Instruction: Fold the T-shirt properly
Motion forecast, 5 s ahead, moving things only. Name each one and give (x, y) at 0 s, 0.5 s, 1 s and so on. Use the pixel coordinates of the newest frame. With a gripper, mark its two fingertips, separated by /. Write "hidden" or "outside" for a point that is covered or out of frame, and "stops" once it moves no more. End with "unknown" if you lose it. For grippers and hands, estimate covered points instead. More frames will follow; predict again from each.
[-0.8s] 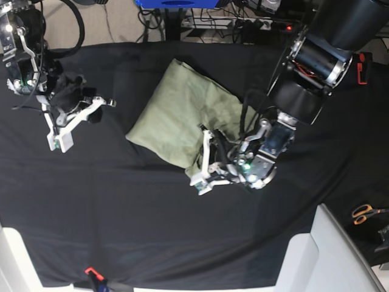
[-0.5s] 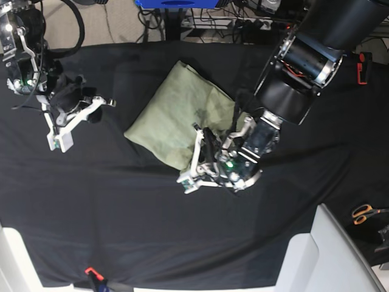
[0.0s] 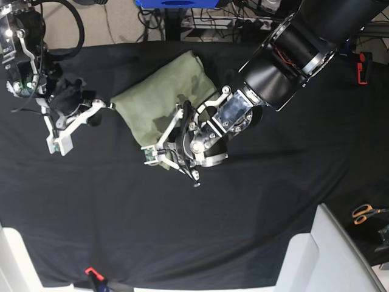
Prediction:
light green T-shirt: (171, 109) (166, 109) (162, 109) (160, 109) (158, 109) (158, 109) (159, 112) stops
robot's left gripper: (175, 147)/(174, 143) (161, 147)/(161, 143) (147, 143)/(147, 139) (140, 143)/(141, 139) (137, 142)/(138, 138) (144, 143)/(144, 139) (142, 166)/(147, 136) (145, 215)/(141, 173) (182, 117)/(181, 117) (198, 79)/(198, 79) (250, 99)/(250, 99)
robot's right gripper: (97, 126)/(97, 126) (96, 127)/(96, 127) (95, 129)/(95, 129) (95, 129)/(95, 129) (95, 128)/(95, 128) (95, 128)/(95, 127) (95, 127)/(95, 127) (95, 126)/(94, 126) (93, 121)/(93, 121) (95, 114)/(95, 114) (133, 102)/(133, 102)

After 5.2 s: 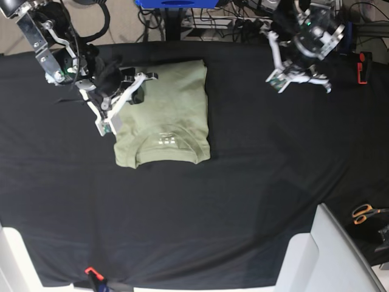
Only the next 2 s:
robot's left gripper: (279, 81)/(279, 80) (286, 69)/(285, 69) (280, 21)/(280, 21) outside (247, 16)/(247, 16)
robot's right gripper: (142, 103)/(141, 103) (128, 88)/(127, 88) (109, 41)/(109, 41) outside (104, 0)/(104, 0)

